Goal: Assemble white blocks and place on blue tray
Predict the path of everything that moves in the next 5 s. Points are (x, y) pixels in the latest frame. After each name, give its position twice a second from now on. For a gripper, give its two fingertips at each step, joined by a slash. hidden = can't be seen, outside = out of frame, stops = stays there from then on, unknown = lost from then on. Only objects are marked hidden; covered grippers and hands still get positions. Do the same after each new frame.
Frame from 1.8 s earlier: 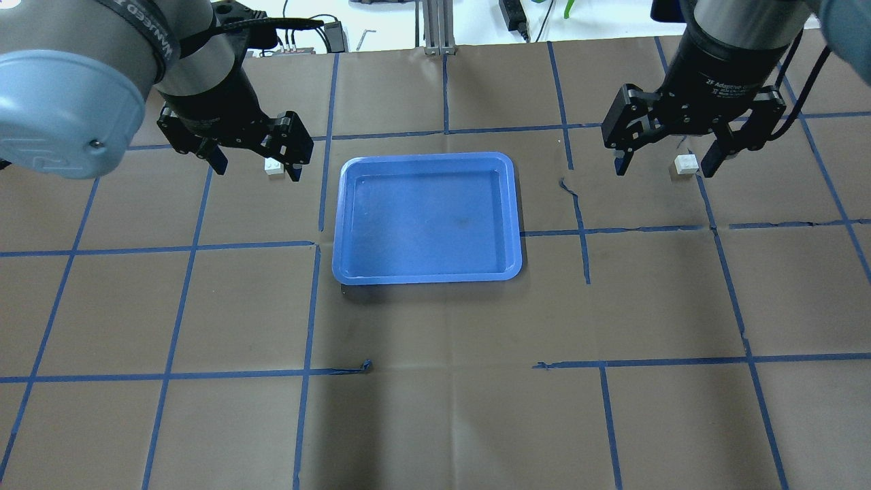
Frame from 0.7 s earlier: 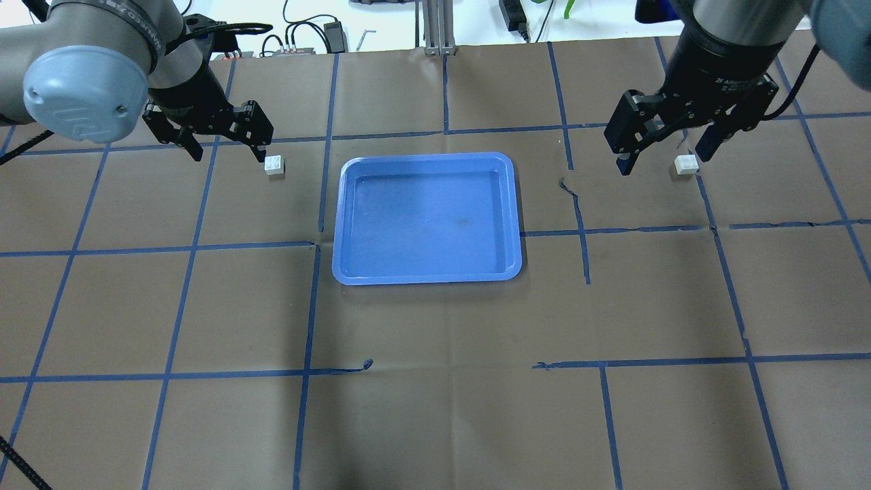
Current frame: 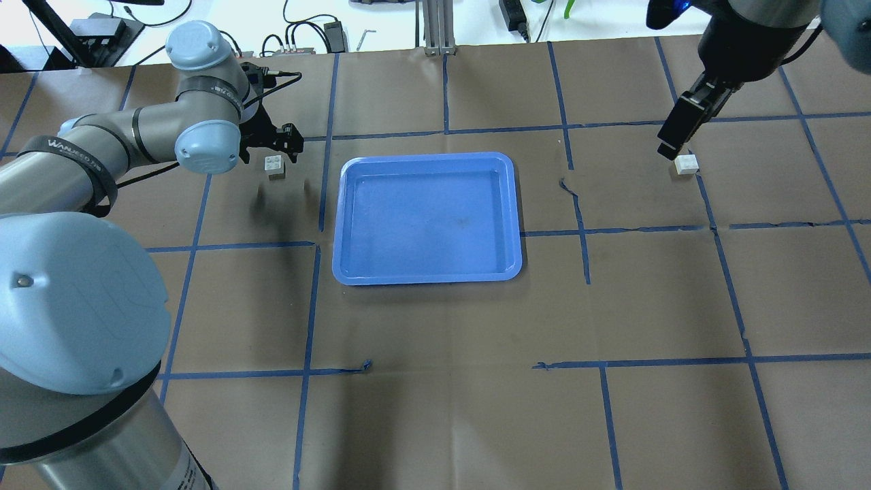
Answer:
small white block: (275, 165) (275, 165) (275, 165) (311, 164) (355, 170) (404, 207) hidden hidden hidden hidden (421, 231)
small white block: (686, 165) (686, 165) (686, 165) (686, 165) (686, 165) (686, 165) (686, 165) (686, 165) (692, 156) (700, 144) (683, 141)
robot's left gripper: (248, 158)/(292, 157) (259, 166)/(297, 165) (269, 164)/(287, 164) (281, 155)/(299, 156) (351, 169)/(369, 176) (403, 201)/(414, 216) (411, 207)/(416, 225) (417, 215)/(420, 233) (420, 222)/(423, 240) (415, 205)/(421, 245) (396, 177)/(404, 224)
robot's right gripper: (666, 153)/(706, 114) (748, 127)/(749, 77) (766, 103)/(753, 57) (755, 141)/(740, 101) (724, 172)/(710, 135) (705, 180)/(694, 143) (700, 183)/(689, 147) (691, 175)/(687, 159) (696, 163)/(692, 149) (706, 152)/(701, 137) (699, 149)/(694, 133)

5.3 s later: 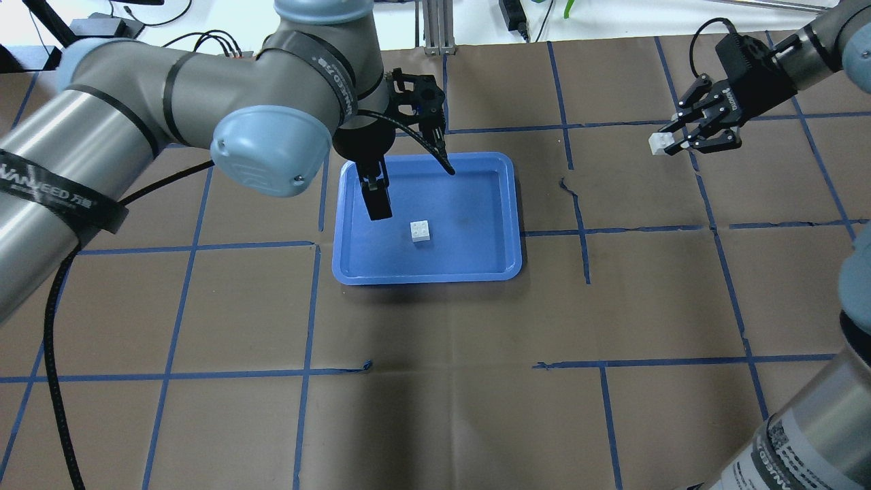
small white block: (661, 143) (568, 153) (494, 163) (456, 184) (448, 211) (443, 220) (440, 222) (438, 223) (436, 227) stops
robot's left gripper: (373, 163)/(383, 214) (324, 148)/(347, 203) (266, 141)/(311, 184) (173, 141)/(240, 162) (164, 154)/(240, 143) (191, 161)/(267, 149) stops
robot's right gripper: (665, 152)/(660, 136) (575, 161)/(571, 145) (491, 168)/(489, 152) (456, 194)/(457, 179) (448, 220)/(448, 205) (444, 230)/(445, 214) (441, 231)/(442, 215) (440, 233)/(441, 217) (437, 235)/(438, 220) stops

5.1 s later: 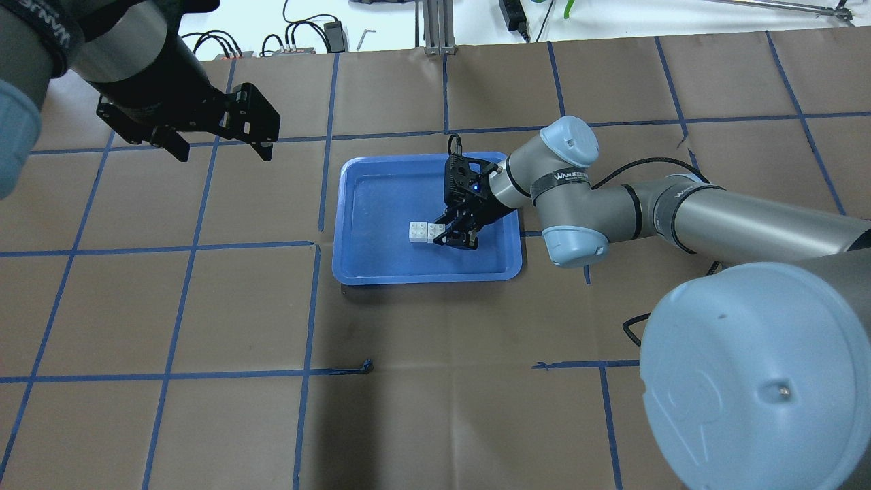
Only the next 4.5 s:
robot's right gripper: (437, 242)/(438, 226) (437, 240)/(437, 224) (437, 240)/(437, 224) (437, 242)/(438, 221) (441, 233)/(446, 199) (469, 208)/(489, 175) (531, 182)/(566, 159) (587, 162)/(645, 152) (613, 160)/(686, 160) (612, 162)/(687, 163)

